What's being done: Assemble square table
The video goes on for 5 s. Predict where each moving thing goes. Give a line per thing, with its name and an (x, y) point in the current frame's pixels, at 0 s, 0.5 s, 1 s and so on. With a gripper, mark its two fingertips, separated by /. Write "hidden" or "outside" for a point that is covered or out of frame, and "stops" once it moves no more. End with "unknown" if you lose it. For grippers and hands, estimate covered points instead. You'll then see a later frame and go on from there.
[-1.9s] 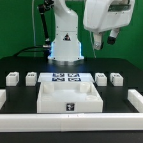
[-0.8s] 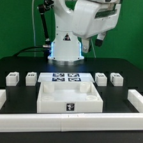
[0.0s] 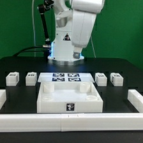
white square tabletop: (69, 97) (69, 97) (69, 97) (69, 97) (69, 97) (72, 97) (82, 98) (101, 102) (108, 104) stops
gripper: (76, 58)/(76, 50) (70, 84)/(68, 72) (69, 89)/(68, 77) (64, 92)/(63, 83) (63, 90)/(62, 86) (62, 88)/(62, 87) (68, 89)/(67, 88) (90, 91)/(89, 91) (95, 96)/(95, 95) (96, 96)/(96, 95) (98, 100)/(95, 91)

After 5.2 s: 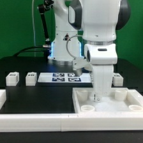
gripper: (98, 100)/(95, 90) (98, 100)/(94, 90) (109, 81)/(111, 74) (109, 78)/(118, 72) (115, 73)/(131, 70) (115, 74)/(135, 72) (115, 73)/(134, 72) (113, 75)/(132, 75) (113, 74)/(131, 75) (115, 77)/(132, 77) (114, 80)/(131, 80)

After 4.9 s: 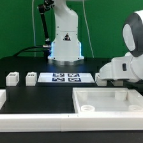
white table leg with tags: (117, 79) (119, 79) (119, 79) (120, 61) (122, 54) (133, 39) (127, 61) (135, 59) (137, 63) (136, 74) (137, 83)
gripper: (114, 80)/(131, 80) (118, 80)/(127, 80) (119, 80)/(126, 80) (117, 57)/(126, 57) (120, 53)/(130, 53) (131, 33)/(142, 32) (125, 52)/(136, 51) (135, 44)/outside (132, 52)/outside (133, 60)/outside (132, 75)/outside

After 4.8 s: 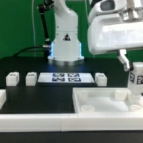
white table leg with tags: (137, 81) (137, 86) (137, 90) (137, 92) stops
gripper: (133, 70)/outside (134, 77)/outside (134, 80)/outside (132, 83)/outside (130, 83)/outside (125, 84)/outside (128, 84)/outside (131, 84)/outside (124, 85)/outside (123, 88)/outside (132, 86)/outside

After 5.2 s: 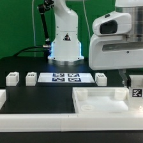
gripper: (131, 86)/outside (130, 84)/(142, 87) (134, 82)/(142, 87) (129, 82)/outside (128, 86)/outside (132, 87)/outside (134, 85)/outside (135, 84)/outside (137, 84)/outside (130, 83)/outside (132, 89)/outside

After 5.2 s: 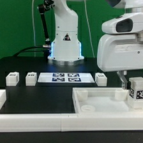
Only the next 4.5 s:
gripper: (131, 89)/outside (137, 89)/outside (131, 89)/outside (131, 88)/(140, 91) (129, 87)/outside (127, 86)/outside (123, 90)/outside (131, 89)/outside (130, 88)/outside (134, 87)/(141, 91)

